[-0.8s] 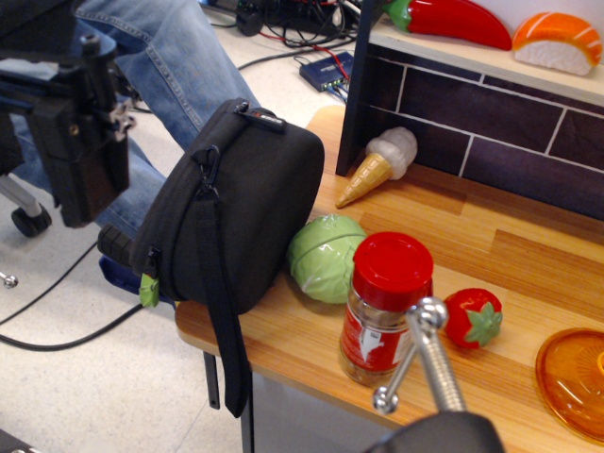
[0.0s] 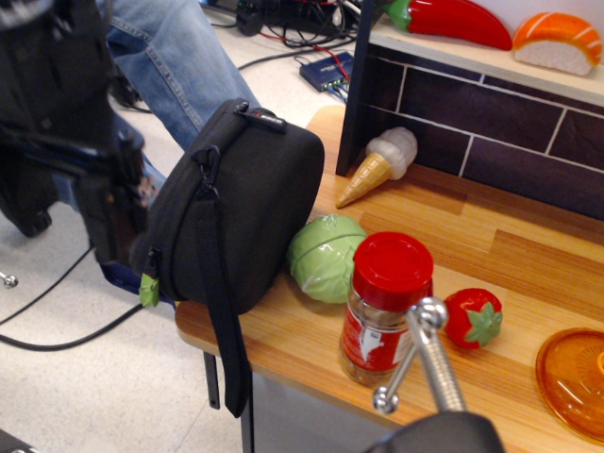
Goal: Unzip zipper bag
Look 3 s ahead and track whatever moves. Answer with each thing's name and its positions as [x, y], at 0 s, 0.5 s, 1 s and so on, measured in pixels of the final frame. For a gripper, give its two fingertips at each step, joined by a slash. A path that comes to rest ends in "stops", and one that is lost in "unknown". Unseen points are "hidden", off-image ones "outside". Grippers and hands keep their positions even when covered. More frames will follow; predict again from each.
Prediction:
green zipper pull: [149, 289] hidden hidden hidden hidden hidden [203, 147]
black robot gripper: [31, 230]/[113, 261] [56, 259]/[129, 291] [81, 287]/[145, 321] [103, 296]/[142, 317] [119, 299]/[136, 309] [159, 221]/[177, 227] [195, 141]/[216, 144]

